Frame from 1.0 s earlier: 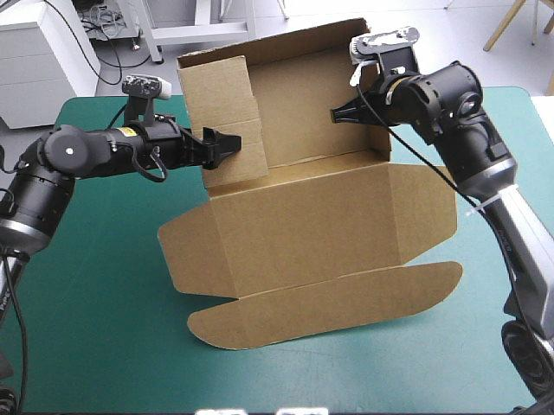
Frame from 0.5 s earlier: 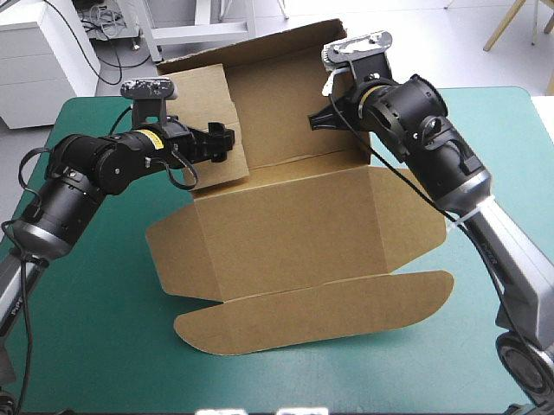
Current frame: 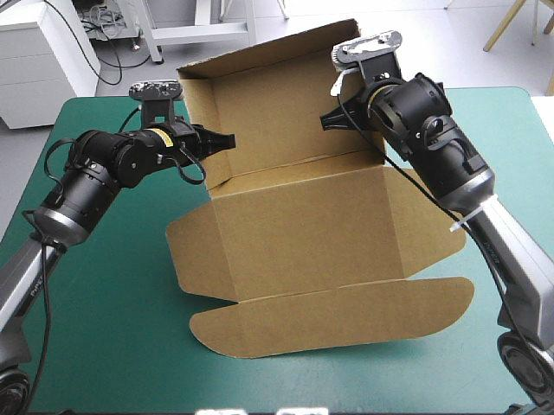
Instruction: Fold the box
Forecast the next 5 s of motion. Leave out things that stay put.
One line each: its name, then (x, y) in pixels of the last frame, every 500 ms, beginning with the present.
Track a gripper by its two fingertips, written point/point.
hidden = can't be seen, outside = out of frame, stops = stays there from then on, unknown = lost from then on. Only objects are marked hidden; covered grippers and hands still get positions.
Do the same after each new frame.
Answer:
open brown cardboard box: (307, 201) (305, 221) (312, 273) (308, 278) (306, 281) (306, 281) (306, 281) (306, 281) (306, 281) (305, 282) (336, 258)
left gripper: (199, 135)/(206, 135) (210, 140)/(217, 141) (235, 176)/(243, 177) (225, 184)/(250, 188) (203, 187)/(243, 194) (132, 164)/(180, 176) (60, 141)/(116, 158) (12, 161)/(66, 171) (30, 230)/(60, 226) (62, 235)/(73, 239) (62, 235)/(73, 239)
right gripper: (365, 112)/(373, 112) (368, 123)/(376, 123) (375, 173)/(384, 172) (361, 191)/(390, 187) (350, 203)/(396, 197) (354, 190)/(403, 185) (359, 178)/(411, 174) (357, 177)/(409, 174) (347, 196)/(396, 191) (353, 201)/(387, 197) (400, 175)/(408, 175)

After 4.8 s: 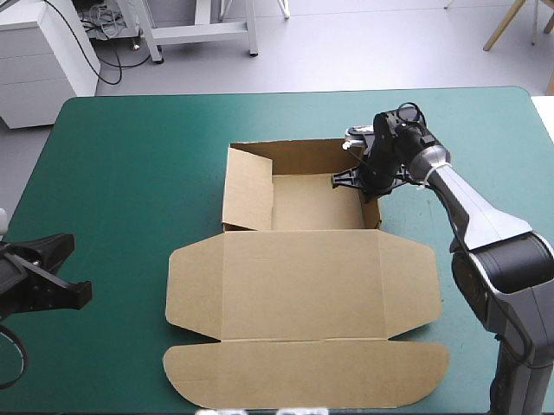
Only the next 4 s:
open brown cardboard box: (304, 284) (400, 210) (502, 225) (506, 235) stops
left gripper: (62, 235)/(73, 239) (62, 235)/(73, 239) (64, 234)/(74, 239) (66, 235)/(76, 240) (65, 245)/(75, 252) (71, 273)/(80, 280) (106, 308)/(114, 315) (119, 326)/(127, 332) (119, 326)/(127, 332)
right gripper: (366, 197)/(373, 196) (465, 134)/(473, 134) outside outside outside (482, 137)/(490, 134) (462, 211)/(471, 207) (472, 258)/(482, 253) (477, 281)/(488, 276)

